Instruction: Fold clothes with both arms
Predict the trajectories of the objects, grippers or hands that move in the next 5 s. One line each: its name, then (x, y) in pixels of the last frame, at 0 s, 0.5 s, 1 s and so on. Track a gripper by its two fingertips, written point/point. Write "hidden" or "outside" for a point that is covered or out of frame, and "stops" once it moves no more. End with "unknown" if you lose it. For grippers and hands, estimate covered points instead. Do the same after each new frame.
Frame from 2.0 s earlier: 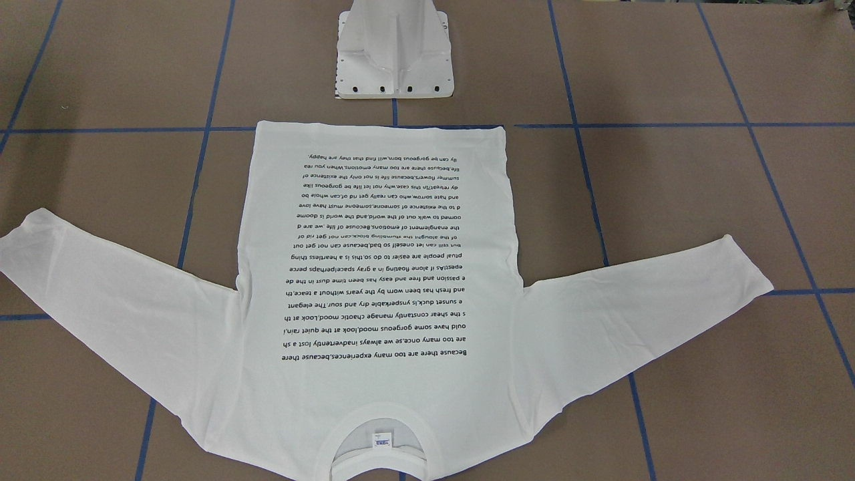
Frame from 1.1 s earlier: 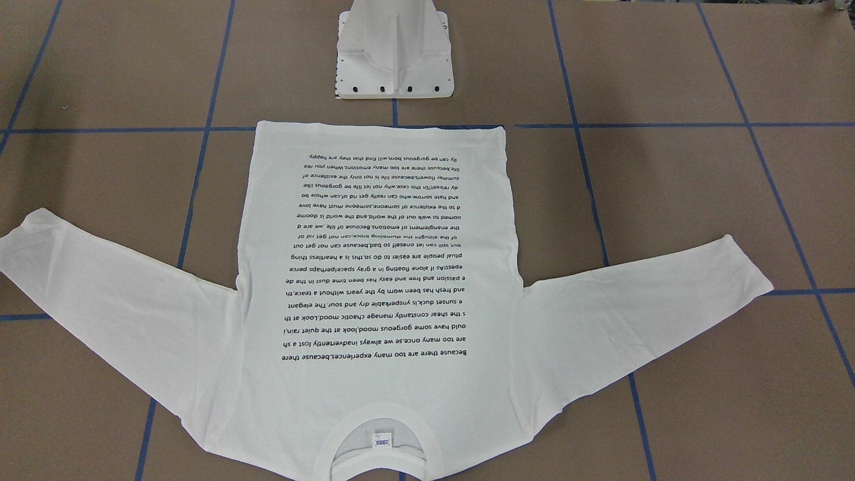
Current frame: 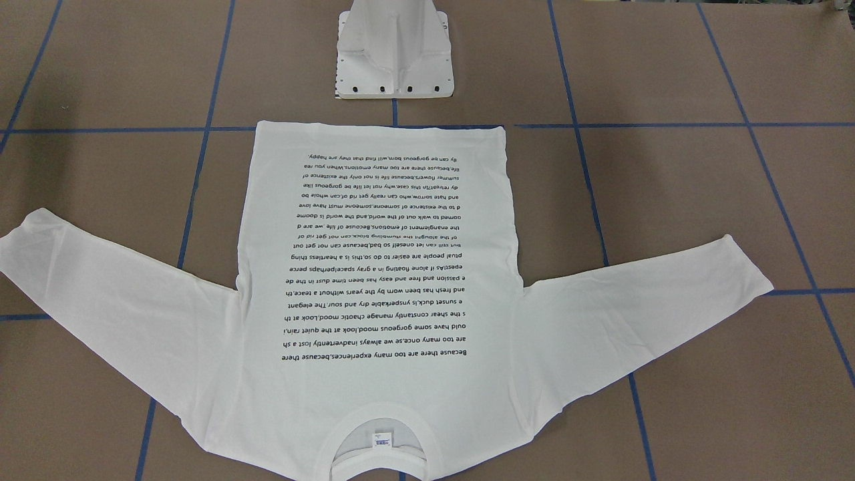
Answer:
white long-sleeve shirt with black text: (385, 306) (385, 306) (385, 306) (385, 306) (385, 306) (385, 306) (388, 307) (393, 309) (399, 310) (414, 311) (423, 311)
robot's right gripper: outside outside (25, 208)/outside (46, 217)/(6, 218) (50, 218)/(15, 219) (45, 221)/(29, 221) (43, 221)/(42, 221) (57, 235)/(56, 235) (106, 276)/(105, 276) (235, 302)/(234, 302) (363, 312)/(362, 313)

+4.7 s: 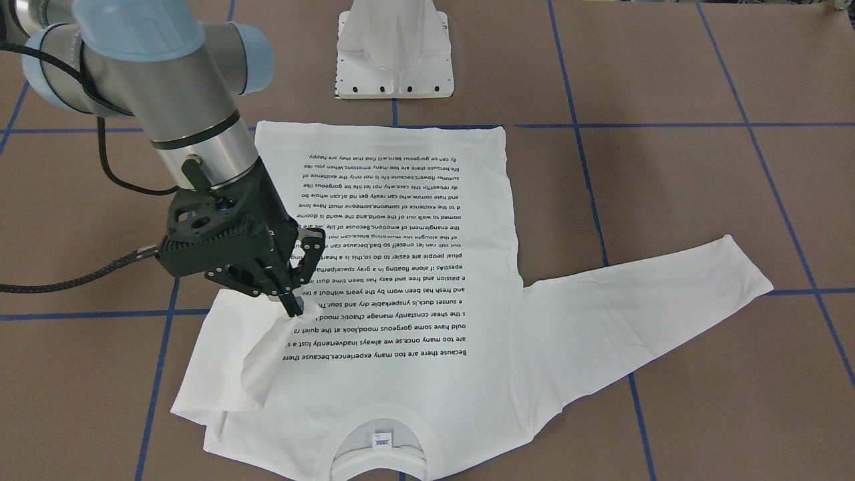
robot's left gripper: outside outside outside outside outside outside outside/(845, 204) (844, 232)/(794, 221) (775, 227)/(734, 220) (741, 231)/(704, 226) (736, 244)/(706, 241)
robot's right gripper: (293, 311)/(292, 311) (414, 306)/(413, 306) (461, 295)/(460, 295) (488, 265)/(487, 265) (498, 255)/(487, 258) (499, 256)/(452, 265) (426, 281)/(368, 287) (253, 271)/(189, 285) (144, 253)/(76, 271) (136, 252)/(67, 269) (135, 252)/(66, 270)

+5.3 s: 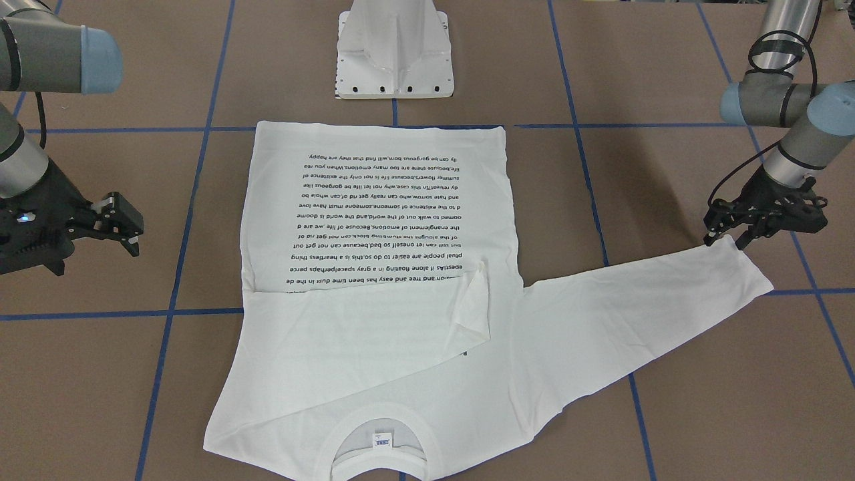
white long-sleeve shirt with black text: (427, 311) (427, 311) (426, 311) (415, 310) (403, 309) (392, 309) (387, 308) (381, 307) stops
robot's left gripper: (737, 248)/(707, 244) (731, 247)/(713, 244) (722, 248)/(722, 248) (697, 250)/(696, 250) (620, 253)/(620, 253) (504, 254)/(503, 254) (419, 256)/(418, 256) (349, 233)/(349, 233) (341, 226)/(339, 226) (370, 221)/(328, 212) (456, 211)/(408, 196)
robot's right gripper: (135, 252)/(66, 270) (136, 252)/(68, 269) (137, 252)/(68, 269) (137, 252)/(69, 269) (138, 252)/(69, 269) (138, 252)/(69, 270) (138, 252)/(69, 270) (138, 252)/(69, 269) (137, 253)/(68, 270) (157, 252)/(90, 268) (246, 261)/(184, 272)

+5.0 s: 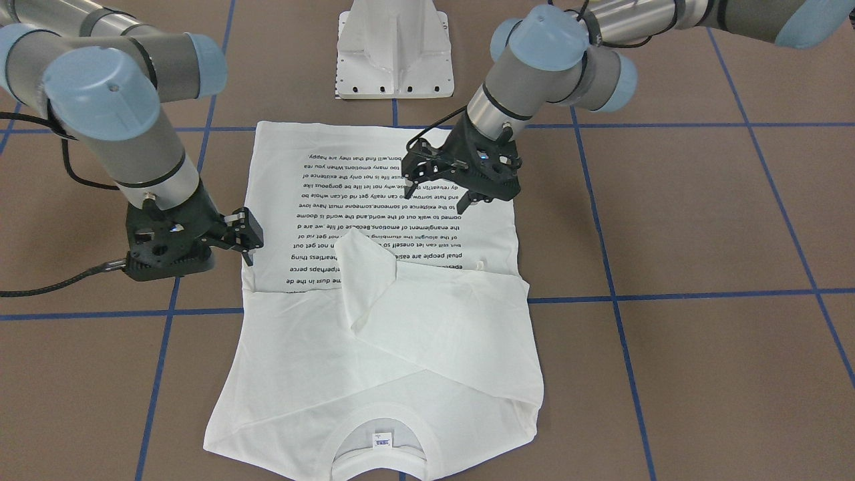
robot's left gripper: (459, 211)/(411, 196) (550, 215)/(501, 193) (560, 215)/(511, 192) stops
robot's right gripper: (249, 262)/(188, 272) (350, 283)/(294, 287) (388, 291)/(335, 293) (379, 312)/(328, 312) (372, 318)/(322, 317) (369, 322)/(319, 320) (365, 324)/(316, 322) (358, 322)/(309, 320) (331, 321)/(283, 326) (300, 332)/(251, 342) (344, 318)/(293, 324)

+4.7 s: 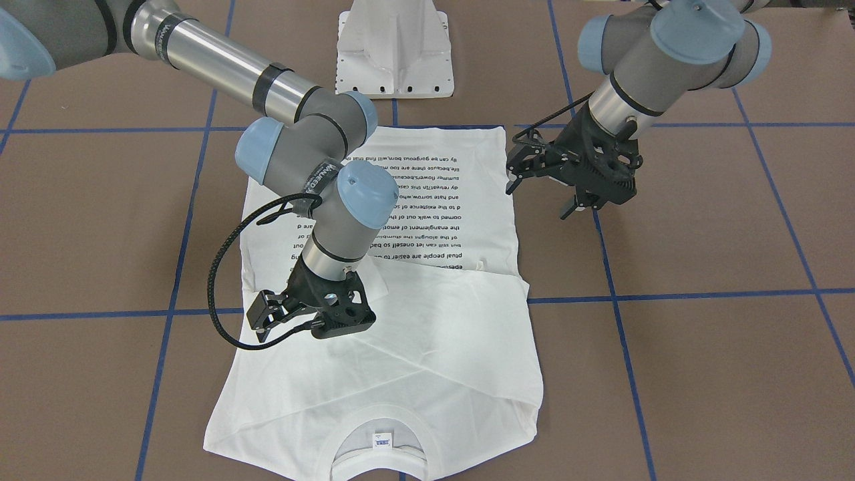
robot's right gripper: (311, 330)/(261, 339) (371, 305)/(322, 309) (392, 291)/(346, 293) (387, 293)/(356, 294) (392, 299)/(361, 301) (393, 300)/(368, 302) (390, 299)/(370, 300) (381, 297)/(380, 297) (365, 292)/(364, 292) (313, 300)/(312, 300) (288, 299)/(287, 299)

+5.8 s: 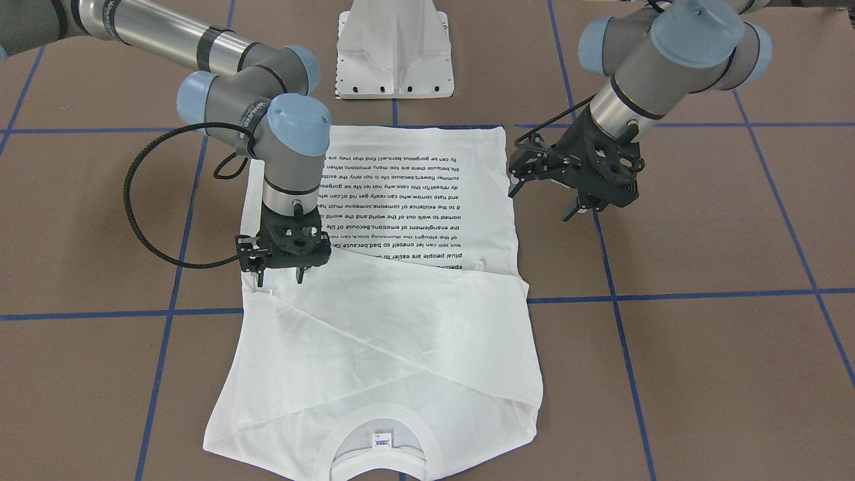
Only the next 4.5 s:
robot's left gripper: (562, 217)/(513, 195) (564, 201)/(516, 184) (543, 160)/(500, 151) (527, 144)/(488, 139) (512, 143)/(492, 141) (507, 140)/(493, 138) (501, 138)/(500, 138) stops
robot's right gripper: (294, 283)/(263, 286) (293, 219)/(241, 223) (289, 170)/(242, 172) (287, 157)/(242, 160) (288, 157)/(242, 159) (288, 156)/(243, 159) (286, 156)/(241, 159) (286, 151)/(242, 152) (278, 135)/(239, 136) (279, 125)/(245, 126)

